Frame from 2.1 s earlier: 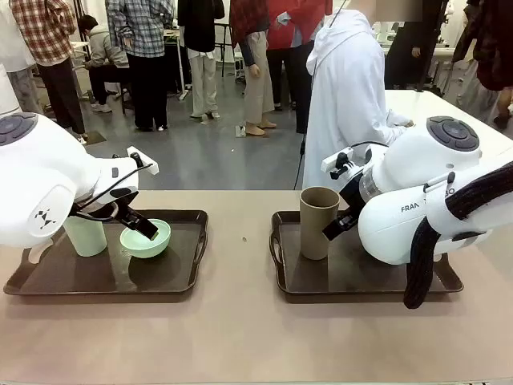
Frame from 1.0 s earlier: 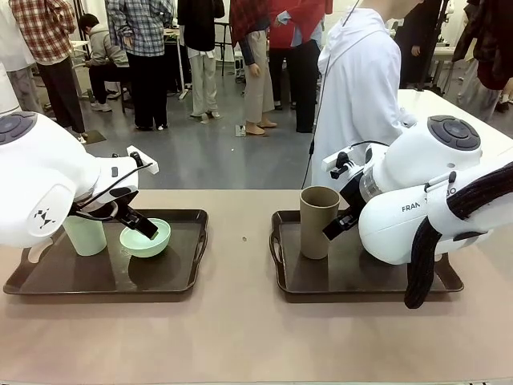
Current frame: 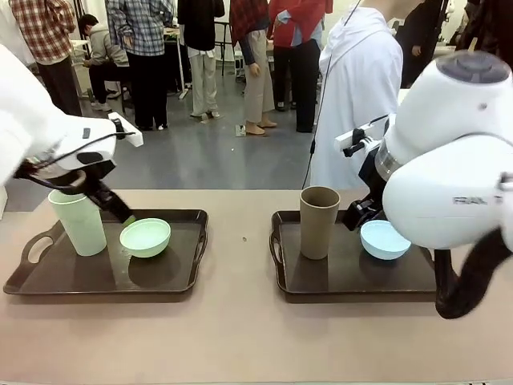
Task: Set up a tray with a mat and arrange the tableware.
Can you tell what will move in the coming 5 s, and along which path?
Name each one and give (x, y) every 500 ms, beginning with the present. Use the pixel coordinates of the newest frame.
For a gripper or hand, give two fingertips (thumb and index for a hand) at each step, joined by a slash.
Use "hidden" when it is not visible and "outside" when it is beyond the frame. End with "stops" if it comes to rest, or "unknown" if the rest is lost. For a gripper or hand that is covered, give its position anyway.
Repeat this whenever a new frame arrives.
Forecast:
teal cloth mat: hidden hidden hidden (414, 124) (397, 128) (375, 134) (334, 140) (287, 147) (240, 154) (203, 154) (169, 151)
hand on the left: outside outside outside (419, 125)/(422, 128) (395, 126)/(397, 130) (364, 127)/(365, 133) (323, 131)/(321, 136) (279, 136)/(274, 139) (235, 141)/(226, 143) (198, 139)/(189, 141) (163, 135)/(154, 137)
hand on the right: outside outside outside (409, 111)/(416, 113) (394, 115)/(402, 116) (376, 119)/(384, 120) (339, 127)/(346, 130) (298, 135)/(302, 142) (257, 144)/(258, 154) (222, 144)/(223, 155) (189, 143)/(190, 153)
robot's left gripper: (129, 223)/(102, 201) (65, 261)/(36, 236) (69, 260)/(41, 236) (24, 221)/(11, 221) outside outside outside stops
robot's right gripper: (386, 210)/(352, 229) (434, 236)/(384, 259) (430, 236)/(383, 258) (490, 222)/(454, 212) outside outside outside stops

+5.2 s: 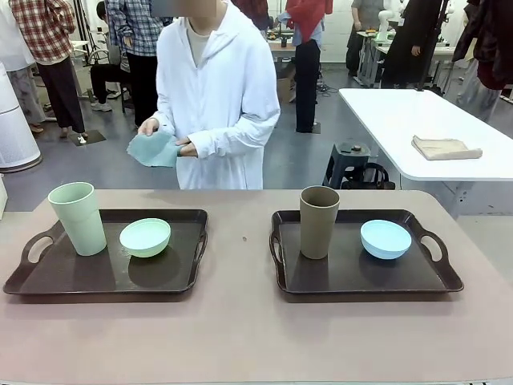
teal cloth mat: (155, 150) (155, 159) (144, 166) (130, 173) (123, 171) (127, 173) (139, 173) (153, 174) (159, 171) (164, 169) (169, 167)
hand on the left: (149, 134)/(140, 136) (139, 145)/(130, 148) (124, 154)/(113, 156) (107, 162)/(95, 164) (97, 158)/(85, 161) (103, 161)/(90, 165) (113, 161)/(101, 164) (127, 160)/(115, 163) (141, 153)/(133, 157) (154, 145)/(150, 151) (165, 137)/(163, 146)
hand on the right: (176, 143)/(177, 152) (180, 150)/(183, 158) (172, 156)/(177, 164) (161, 160)/(167, 169) (154, 156)/(161, 166) (156, 155)/(164, 165) (170, 157)/(176, 168) (185, 160)/(191, 169) (182, 151)/(184, 162) (178, 142)/(178, 154) (174, 135)/(172, 148)
robot's right gripper: outside outside outside outside outside outside outside outside outside (445, 135)/(406, 104) (398, 141)/(356, 117)

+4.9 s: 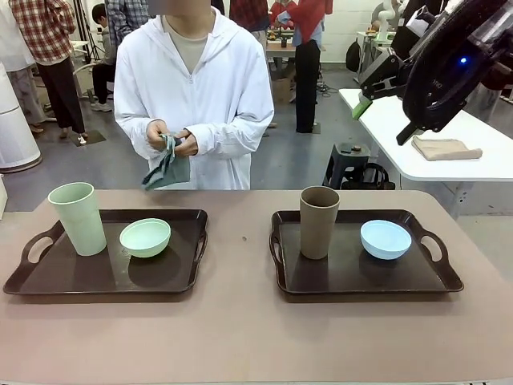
teal cloth mat: (168, 167) (168, 168) (167, 168) (168, 169) (169, 171) (169, 173) (167, 176) (164, 167) (148, 150) (137, 135) (154, 144)
hand on the left: (164, 139)/(163, 146) (167, 135)/(162, 145) (166, 134)/(162, 144) (168, 134)/(162, 143) (172, 135)/(161, 143) (162, 139)/(148, 144) (139, 146)/(121, 145) (110, 142)/(96, 142) (98, 113)/(83, 115) (93, 83)/(79, 85) outside
hand on the right: (176, 136)/(173, 148) (171, 133)/(171, 146) (174, 136)/(172, 146) (176, 135)/(172, 145) (176, 133)/(173, 145) (192, 141)/(188, 149) (224, 150)/(223, 159) (235, 152)/(240, 163) (229, 158)/(232, 170) (216, 166)/(216, 178) outside
robot's left gripper: outside outside outside/(18, 129) outside/(12, 125) outside/(10, 122) outside/(12, 151) (15, 192)/(36, 172) (24, 202)/(46, 181) (24, 202)/(46, 182) (34, 204)/(51, 184) (46, 212)/(60, 193)
robot's right gripper: (398, 141)/(356, 117) (400, 134)/(358, 109) (336, 153)/(292, 138) (281, 148)/(240, 137) (280, 145)/(239, 133) (258, 170)/(217, 166) (225, 185)/(185, 187) (206, 198)/(166, 202) (206, 198)/(166, 203) (195, 212)/(156, 214) (190, 219)/(152, 221)

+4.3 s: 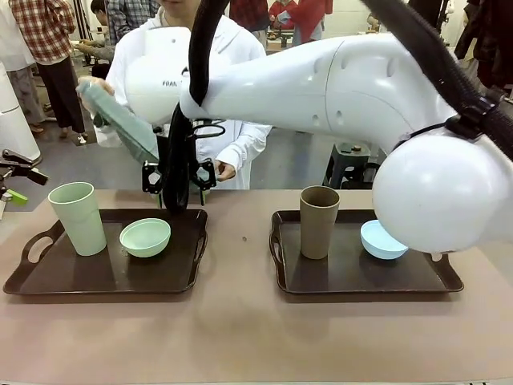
light green cup: (79, 219) (79, 219) (79, 219) (79, 219) (79, 219) (79, 219) (79, 219) (82, 218) (83, 218) (74, 208) (36, 166)
light green bowl: (145, 237) (145, 237) (145, 237) (145, 237) (145, 237) (145, 237) (145, 237) (145, 237) (143, 238) (139, 231) (138, 206)
teal cloth mat: (130, 132) (147, 140) (164, 149) (178, 157) (178, 158) (178, 161) (177, 167) (179, 171) (181, 172) (178, 167) (161, 143)
hand on the left: (93, 83)/(79, 85) outside outside outside outside outside outside outside outside outside (87, 103)/(80, 108)
hand on the right: (216, 166)/(216, 178) outside outside outside outside (186, 107)/(188, 115) outside outside outside outside (236, 126)/(239, 133)
robot's left gripper: (28, 203)/(48, 183) (41, 207)/(55, 187) (52, 222)/(67, 203) (58, 234)/(75, 214) (67, 237)/(85, 217) (73, 238)/(91, 218) (77, 240)/(95, 219) (94, 237)/(100, 230) (90, 237)/(100, 225) (84, 237)/(99, 219) (41, 191)/(58, 169)
robot's right gripper: (202, 204)/(163, 207) (190, 218)/(151, 220) (189, 222)/(152, 224) (189, 232)/(153, 234) (186, 233)/(150, 235) (183, 231)/(147, 233) (182, 234)/(146, 236) (169, 241)/(161, 242) (166, 242)/(164, 242) (165, 237)/(163, 237) (169, 203)/(167, 203)

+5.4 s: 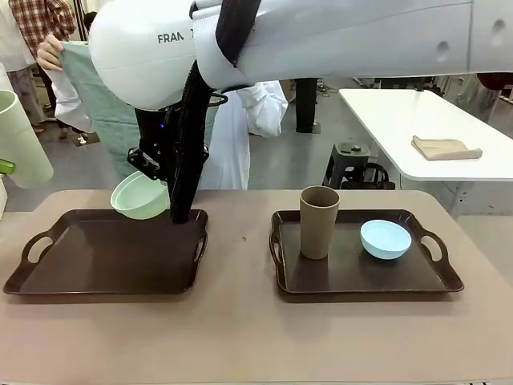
light green cup: (15, 140) (16, 141) (16, 142) (16, 142) (16, 142) (16, 142) (16, 142) (16, 142) (24, 148) (53, 176) (64, 194)
light green bowl: (142, 195) (142, 195) (142, 195) (142, 194) (142, 194) (142, 194) (142, 194) (142, 194) (141, 190) (150, 207) (153, 216)
teal cloth mat: (140, 112) (133, 166) (120, 207) (108, 247) (109, 263) stops
hand on the left: (62, 45)/(60, 51) (47, 130)/(44, 136) (25, 196)/(21, 203) (9, 243)/(0, 254) (43, 223)/(33, 234) (67, 208)/(52, 216) (85, 193)/(71, 192) outside outside outside outside
hand on the right: outside outside (196, 204)/(200, 212) (186, 248)/(189, 267) (202, 223)/(206, 237) (206, 207)/(209, 219) (219, 184)/(224, 189) outside outside outside outside
robot's left gripper: (17, 169)/(38, 144) (17, 172)/(38, 147) (17, 172)/(38, 147) (17, 171)/(38, 147) (17, 171)/(38, 147) (17, 171)/(38, 146) (17, 171)/(38, 146) (17, 171)/(38, 146) (21, 175)/(42, 150) (63, 204)/(80, 182) (72, 224)/(88, 204)
robot's right gripper: (176, 194)/(174, 194) (177, 195)/(175, 195) (176, 194)/(174, 195) (176, 194)/(174, 194) (176, 194)/(174, 194) (176, 194)/(174, 194) (176, 194)/(174, 194) (176, 194)/(174, 194) (174, 192)/(172, 192) (176, 207)/(174, 207) (179, 222)/(177, 221)

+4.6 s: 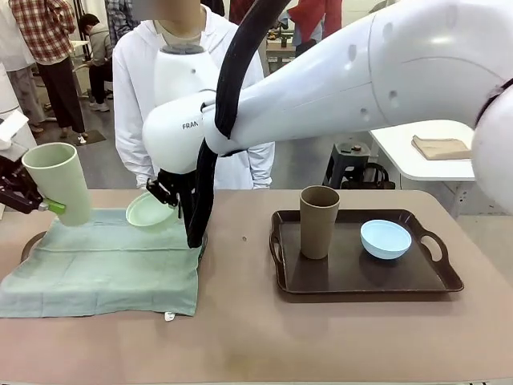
light green cup: (60, 183) (64, 197) (69, 211) (76, 215) (83, 215) (87, 217) stops
light green bowl: (152, 212) (153, 217) (153, 222) (154, 229) (150, 234) stops
hand on the left: outside outside outside outside outside outside outside outside (441, 150)/(445, 148) (455, 151)/(458, 158) (451, 150)/(454, 156)
robot's left gripper: (66, 210)/(83, 188) (71, 224)/(88, 203) (73, 238)/(92, 218) (79, 239)/(97, 218) (90, 240)/(105, 218) (92, 242)/(107, 220) (88, 243)/(105, 218) (68, 242)/(86, 219) (47, 230)/(59, 208) (22, 207)/(17, 185) (61, 193)/(47, 173)
robot's right gripper: (178, 214)/(177, 214) (179, 222)/(177, 222) (179, 226)/(177, 226) (179, 233)/(177, 233) (173, 241)/(171, 241) (175, 242)/(167, 241) (188, 241)/(156, 237) (184, 227)/(157, 224) (202, 226)/(161, 227) (236, 196)/(190, 200) (277, 180)/(229, 189)

